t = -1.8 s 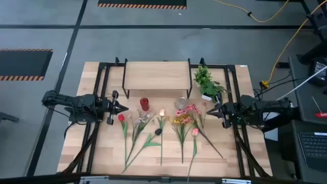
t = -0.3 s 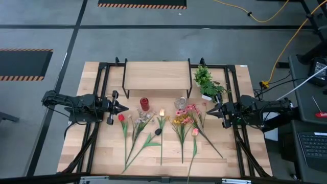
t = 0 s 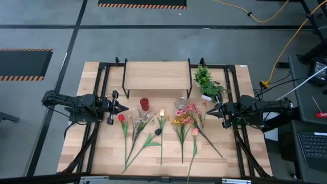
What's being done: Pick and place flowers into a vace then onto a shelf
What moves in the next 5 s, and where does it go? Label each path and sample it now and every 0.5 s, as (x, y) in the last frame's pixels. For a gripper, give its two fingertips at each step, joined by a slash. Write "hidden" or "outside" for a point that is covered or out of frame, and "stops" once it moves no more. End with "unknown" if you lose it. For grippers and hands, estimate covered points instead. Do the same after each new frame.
robot's left gripper: (129, 109)/(129, 109) (129, 109)/(129, 109) (129, 109)/(129, 109) (129, 109)/(129, 109) (129, 109)/(129, 109) (129, 105)/(129, 105) (129, 101)/(129, 101) (129, 98)/(129, 98) (134, 100)/(134, 100) (142, 110)/(142, 110) (144, 113)/(144, 113)
robot's right gripper: (207, 114)/(207, 113) (207, 114)/(207, 113) (207, 114)/(207, 113) (207, 114)/(207, 113) (207, 113)/(207, 113) (206, 109)/(206, 108) (206, 106)/(206, 105) (207, 102)/(207, 102) (202, 103)/(202, 103) (196, 114)/(196, 114) (200, 122)/(200, 122)

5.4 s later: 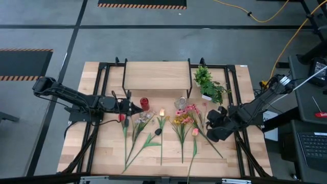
robot's right gripper: (207, 124)/(207, 124) (206, 125)/(206, 125) (205, 127)/(207, 122) (205, 132)/(210, 125) (204, 134)/(209, 127) (202, 137)/(207, 131) (200, 137)/(204, 131) (199, 135)/(204, 130) (201, 134)/(203, 133) (207, 132)/(207, 132) (208, 128)/(208, 128)

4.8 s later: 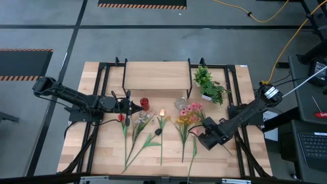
pink flower bunch: (200, 121) (202, 114) (203, 111) (203, 110) (201, 111) (195, 112) (193, 109) (197, 102) (200, 92) (203, 86) (194, 84)
robot's right gripper: (209, 131)/(209, 131) (209, 125)/(209, 125) (210, 123)/(210, 123) (210, 122)/(210, 122) (209, 122)/(209, 122) (202, 126)/(202, 126) (198, 120)/(198, 120) (196, 111)/(196, 111) (193, 101)/(193, 101) (192, 95)/(192, 95) (186, 93)/(186, 93)

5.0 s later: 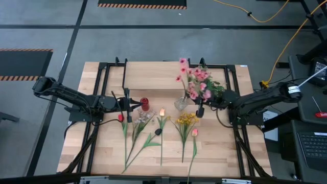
pink flower bunch: (194, 84) (188, 84) (182, 85) (178, 88) (180, 89) (180, 89) (179, 84) (170, 93) (170, 90) stops
robot's right gripper: (186, 93)/(186, 93) (182, 95)/(182, 95) (181, 97)/(181, 97) (179, 98)/(179, 97) (178, 101)/(179, 97) (177, 101)/(179, 97) (182, 99)/(184, 95) (184, 105)/(185, 101) (187, 117)/(188, 112) (185, 128)/(186, 123) (183, 140)/(186, 136)

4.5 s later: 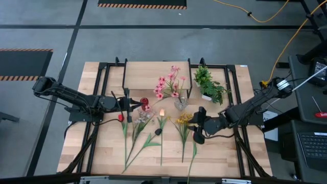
yellow flower bunch: (184, 129) (184, 129) (184, 129) (184, 129) (184, 129) (184, 129) (185, 129) (184, 128) (181, 128) (177, 125) (177, 123)
robot's right gripper: (185, 128)/(186, 123) (183, 140)/(186, 136) (181, 143)/(185, 140) (182, 141)/(186, 139) (183, 140)/(187, 139) (182, 141)/(186, 140) (182, 141)/(186, 140) (183, 140)/(185, 138) (185, 139)/(186, 139) (184, 137)/(185, 137) (185, 133)/(185, 132)

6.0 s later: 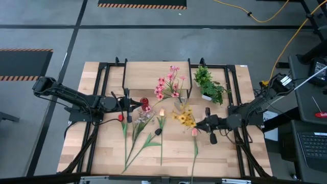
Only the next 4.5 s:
yellow flower bunch: (187, 120) (192, 112) (195, 104) (199, 95) (195, 91) (187, 91) (181, 93) (181, 94) (177, 93) (175, 94)
robot's right gripper: (194, 126)/(194, 126) (197, 120)/(197, 119) (198, 109)/(198, 109) (195, 99)/(195, 99) (187, 97)/(187, 96) (183, 97)/(183, 96) (183, 98)/(183, 98) (183, 99)/(183, 99) (181, 99)/(181, 98) (180, 100)/(180, 97)

